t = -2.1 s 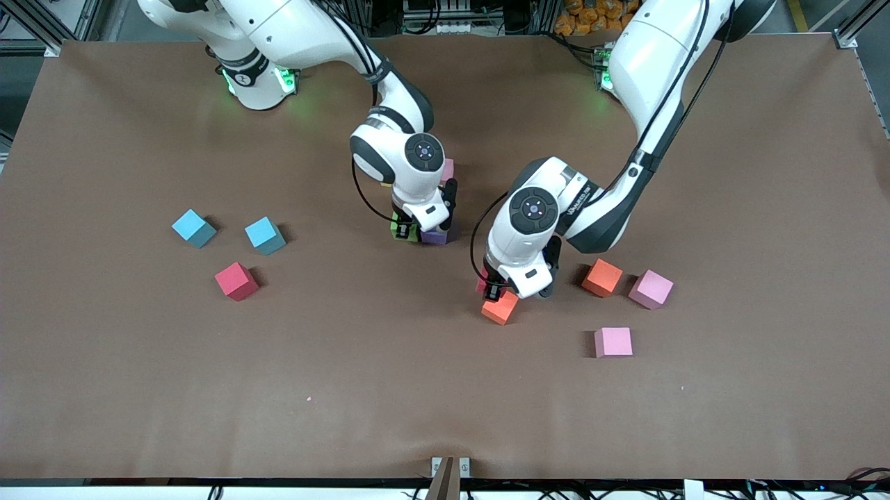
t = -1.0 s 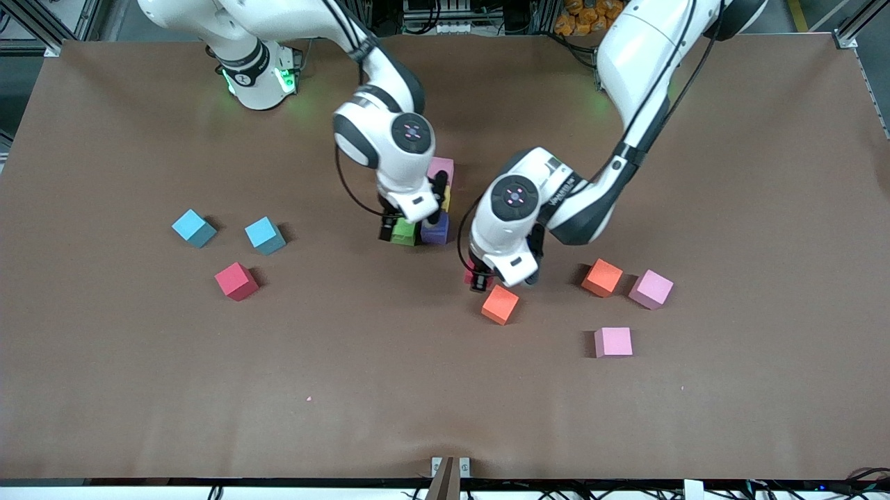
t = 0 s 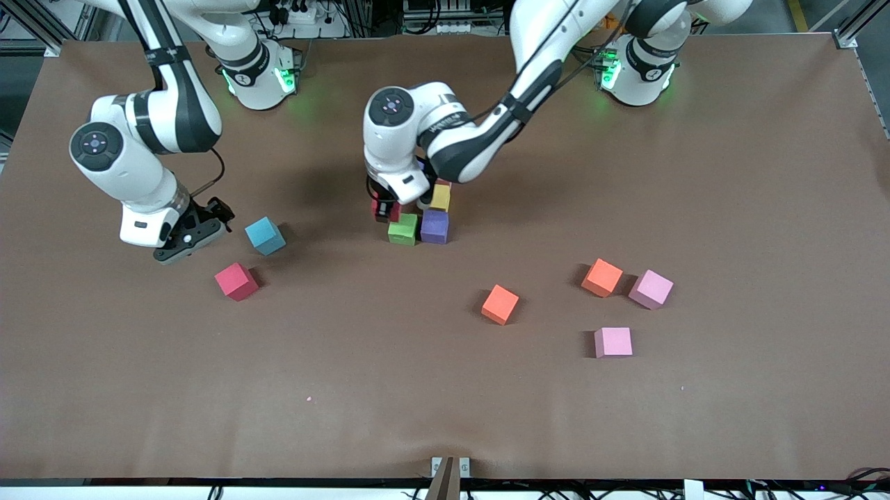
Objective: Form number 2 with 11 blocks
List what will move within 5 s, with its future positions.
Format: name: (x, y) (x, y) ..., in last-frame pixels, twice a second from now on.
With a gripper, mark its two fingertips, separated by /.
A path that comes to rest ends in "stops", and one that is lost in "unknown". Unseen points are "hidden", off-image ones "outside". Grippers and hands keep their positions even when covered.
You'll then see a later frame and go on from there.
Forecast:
red block: (385, 207) (375, 208) (375, 216) (379, 223) stops
light blue block: (264, 235) (264, 235) (264, 235) (265, 236) (266, 237) (267, 237) (272, 241) (273, 258) (289, 271) (318, 278) (358, 276)
robot's left gripper: (387, 217)/(391, 195) (370, 210)/(374, 190) (377, 225)/(380, 205) (379, 231)/(382, 212) (382, 234)/(385, 214) (385, 236)/(387, 216) (386, 237)/(389, 218) (385, 244)/(389, 213) (382, 239)/(387, 206) (433, 283)/(445, 247) (503, 322)/(514, 284)
robot's right gripper: (187, 251)/(225, 230) (214, 239)/(249, 222) (228, 246)/(261, 226) (234, 242)/(265, 222) (246, 243)/(276, 223) (250, 242)/(278, 223) (261, 242)/(278, 230) (257, 261)/(274, 248) (280, 272)/(299, 261) (305, 277)/(326, 270) (357, 271)/(377, 270)

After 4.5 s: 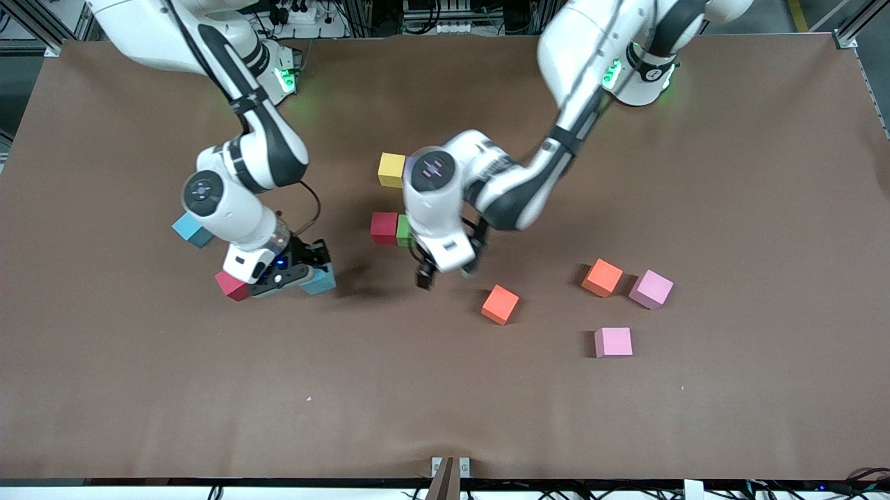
light blue block: (317, 278) (357, 276) (380, 270) (382, 263) (382, 258) (382, 253) stops
orange block: (499, 304) (499, 304) (499, 304) (499, 305) (499, 308) (499, 310) (508, 320) stops
robot's left gripper: (431, 281)/(443, 245) (502, 321)/(513, 283) (512, 322)/(523, 286) (502, 323)/(514, 288) (498, 319)/(509, 288) (500, 317)/(508, 295) (509, 328)/(517, 305) stops
robot's right gripper: (304, 277)/(324, 270) (356, 271)/(376, 269) (367, 270)/(387, 269) (373, 260)/(393, 259) (373, 257)/(392, 258) (373, 249)/(392, 249) (370, 249)/(392, 249) (353, 253)/(389, 255) (278, 280)/(317, 269) (229, 298)/(265, 282) (208, 299)/(243, 281)

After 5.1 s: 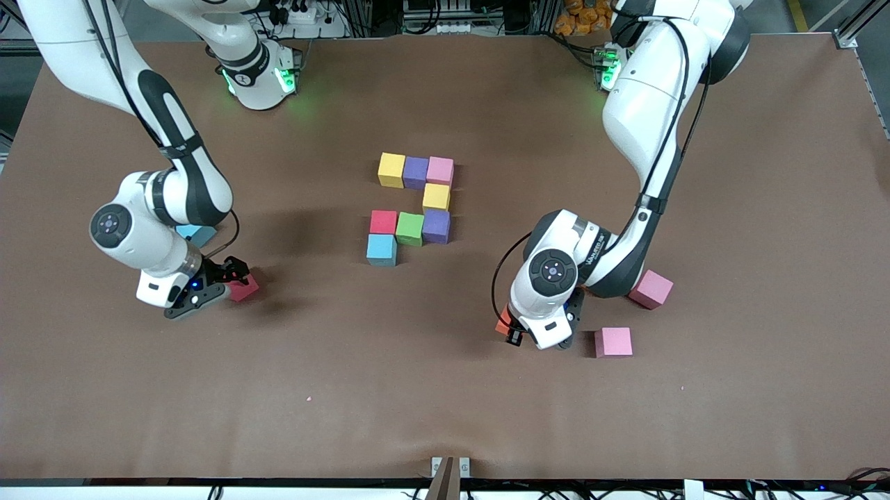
red block: (239, 283) (238, 283) (236, 284) (234, 284) (233, 285) (241, 288) (273, 291) (341, 287) (375, 280) stops
orange block: (512, 322) (518, 324) (529, 329) (539, 333) (549, 337) stops
robot's left gripper: (515, 330)/(522, 307) (522, 334)/(528, 310) (547, 347)/(550, 322) (556, 352)/(558, 326) stops
robot's right gripper: (208, 299)/(243, 282) (209, 295)/(244, 279) (206, 291)/(240, 273) (209, 292)/(243, 273) (207, 294)/(238, 277) (220, 295)/(242, 283) (254, 300)/(275, 289) (332, 292)/(354, 288) (363, 286)/(384, 286) stops

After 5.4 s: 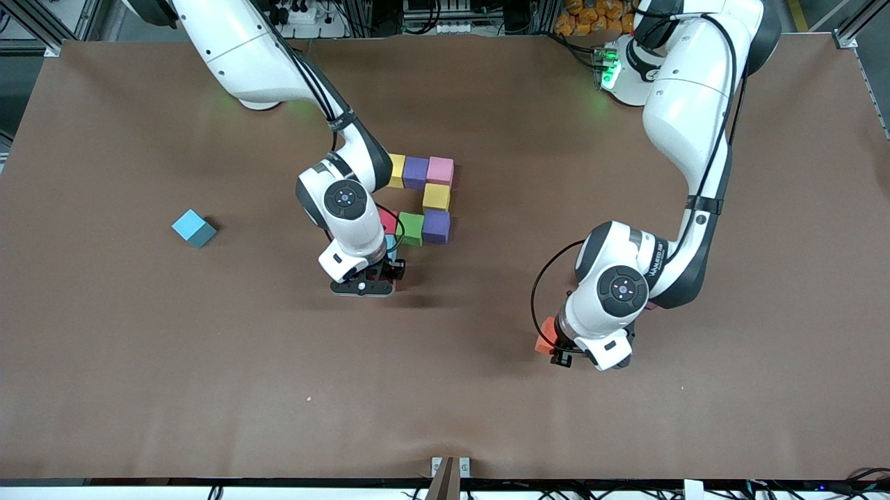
orange block: (549, 337) (526, 326) (503, 315) (480, 303) (460, 292) (441, 281) (432, 285) (430, 287) (418, 289) (412, 283) (413, 282)
robot's left gripper: (557, 350)/(561, 324) (536, 340)/(538, 314) (506, 323)/(506, 298) (490, 312)/(489, 288) (474, 303)/(474, 279) (448, 288)/(448, 264) (439, 292)/(437, 269) (437, 295)/(434, 272) (424, 297)/(422, 275) (418, 291)/(416, 269) (420, 290)/(418, 268)
robot's right gripper: (368, 282)/(389, 283) (367, 283)/(388, 283) (366, 282)/(388, 283) (358, 279)/(395, 282) (320, 287)/(361, 291) (224, 285)/(271, 288) (134, 225)/(186, 226) (31, 179)/(87, 180) outside/(59, 155) outside/(46, 178) outside/(44, 179)

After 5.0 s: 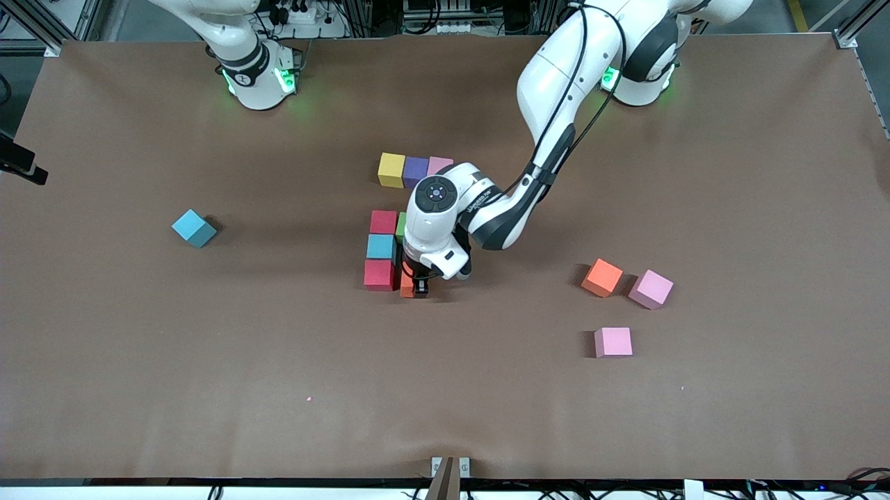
robot's left gripper: (420, 290)/(418, 268) (416, 284)/(415, 262) (416, 282)/(415, 261) (416, 282)/(415, 261) (416, 283)/(415, 260) (417, 288)/(416, 254) (414, 286)/(413, 252) (438, 293)/(439, 256) (531, 343)/(534, 302) (596, 365)/(611, 327) (597, 357)/(629, 332)
robot's right gripper: outside/(44, 179) outside/(44, 179) outside/(42, 179) outside/(47, 181) outside/(51, 181) outside/(58, 183) (14, 193)/(72, 191) (8, 192)/(69, 191) stops

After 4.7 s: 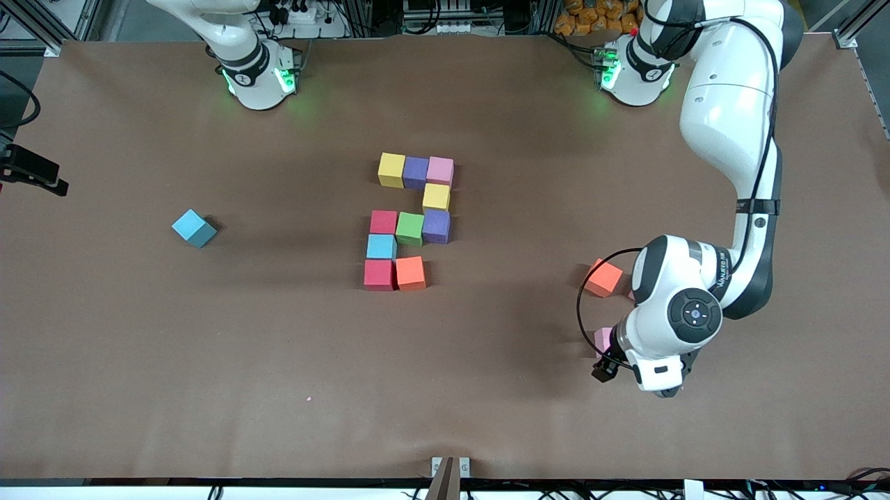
pink block: (613, 342) (613, 342) (613, 342) (613, 342) (611, 343) (592, 342) (547, 329) (489, 305) (468, 294) (452, 285) (435, 276)
robot's left gripper: (601, 364)/(621, 330) (600, 354)/(634, 335) (606, 348)/(644, 340) (598, 345)/(635, 338) (604, 347)/(628, 343) (592, 350)/(614, 340) (549, 340)/(563, 322) (494, 313)/(500, 292) (463, 301)/(464, 279) (445, 285)/(444, 264) (441, 283)/(439, 262)
robot's right gripper: (3, 191)/(64, 190) (4, 188)/(66, 188) (4, 188)/(65, 187) (4, 186)/(65, 186) (3, 182)/(64, 183) outside/(59, 182) outside/(57, 183) outside/(57, 183) outside/(57, 183) outside/(49, 190) outside/(25, 215)

